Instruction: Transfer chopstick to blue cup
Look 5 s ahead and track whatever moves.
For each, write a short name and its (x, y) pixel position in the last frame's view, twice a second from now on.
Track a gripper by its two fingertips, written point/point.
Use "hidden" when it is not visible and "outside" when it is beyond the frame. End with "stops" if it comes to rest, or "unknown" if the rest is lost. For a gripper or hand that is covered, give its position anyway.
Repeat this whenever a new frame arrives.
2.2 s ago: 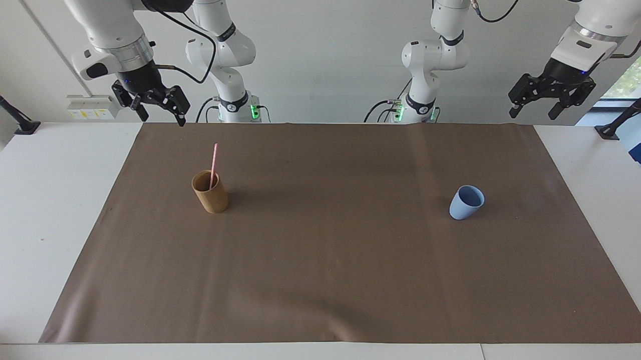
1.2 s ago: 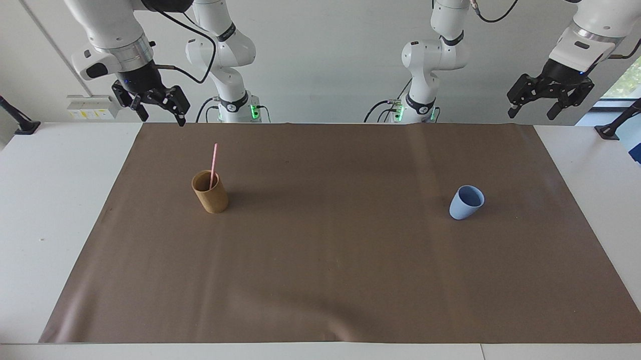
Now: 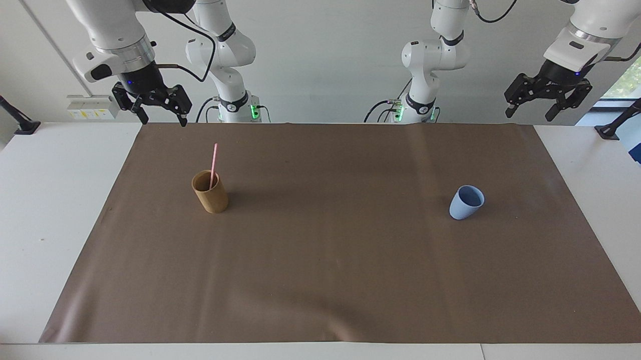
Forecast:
blue cup: (466, 202) (466, 202) (466, 202) (466, 202) (466, 202) (466, 202) (465, 202) (465, 203) (464, 202) (422, 199) (358, 186)
robot's left gripper: (511, 115)/(549, 118) (510, 115)/(547, 118) (509, 125)/(546, 128) (493, 161)/(527, 164) (482, 188)/(512, 190) (471, 205)/(498, 207) (471, 210)/(483, 210) (473, 208)/(474, 208) (473, 208)/(474, 208) (432, 205)/(434, 205) (353, 190)/(354, 190)

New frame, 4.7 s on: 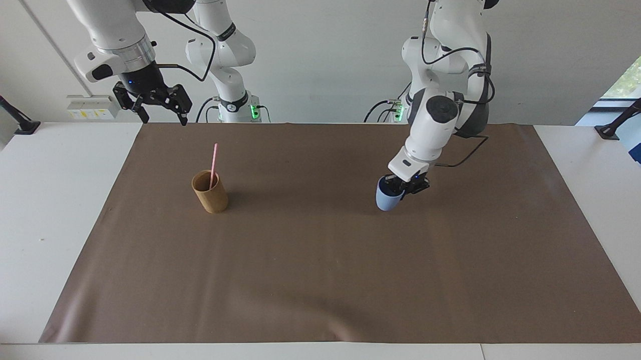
blue cup: (390, 193) (337, 181) (316, 180) stops
robot's left gripper: (399, 199)/(401, 199) (333, 184)/(335, 184) (323, 183)/(327, 184) (315, 182)/(339, 185) (351, 162)/(380, 165) (443, 144)/(476, 149) (488, 133)/(524, 136) (490, 128)/(527, 131) stops
robot's right gripper: (147, 121)/(183, 123) (147, 121)/(183, 123) (147, 121)/(183, 123) (147, 121)/(183, 123) (147, 121)/(184, 123) (174, 136)/(210, 136) (205, 163)/(235, 161) (203, 163)/(232, 162) (204, 160)/(230, 159) (206, 158)/(222, 158) (208, 158)/(214, 158)

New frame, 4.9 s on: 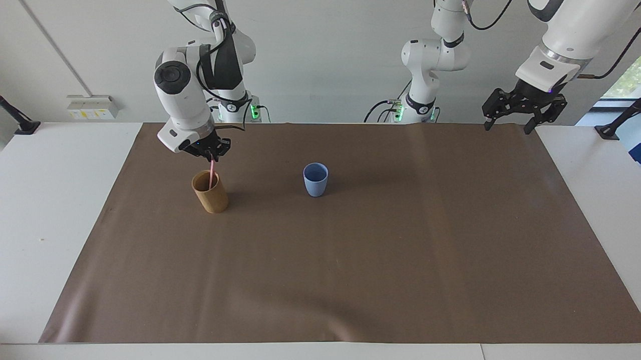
pink chopstick: (211, 175) (212, 175) (210, 172) (206, 152) (237, 141) (285, 136) (311, 138) (317, 145) (317, 155) (317, 162) (317, 162)
robot's right gripper: (208, 158)/(216, 158) (208, 157)/(210, 157) (205, 152)/(207, 152) (197, 124)/(199, 124) (232, 113)/(234, 113) (284, 110)/(286, 110) (312, 115)/(314, 115) (317, 124)/(318, 124) (315, 133)/(317, 133) (311, 142)/(324, 143) (282, 142)/(312, 145)

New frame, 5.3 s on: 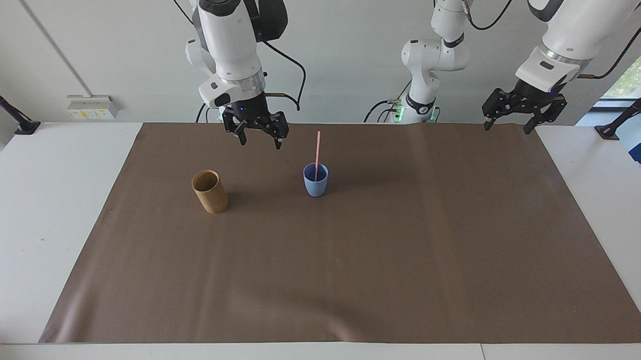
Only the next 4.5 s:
robot's right gripper: (247, 143)/(279, 147) (234, 123)/(268, 127) (196, 108)/(229, 115) (144, 98)/(179, 105) (150, 113)/(186, 119) (162, 119)/(196, 123) (152, 114)/(187, 119) stops

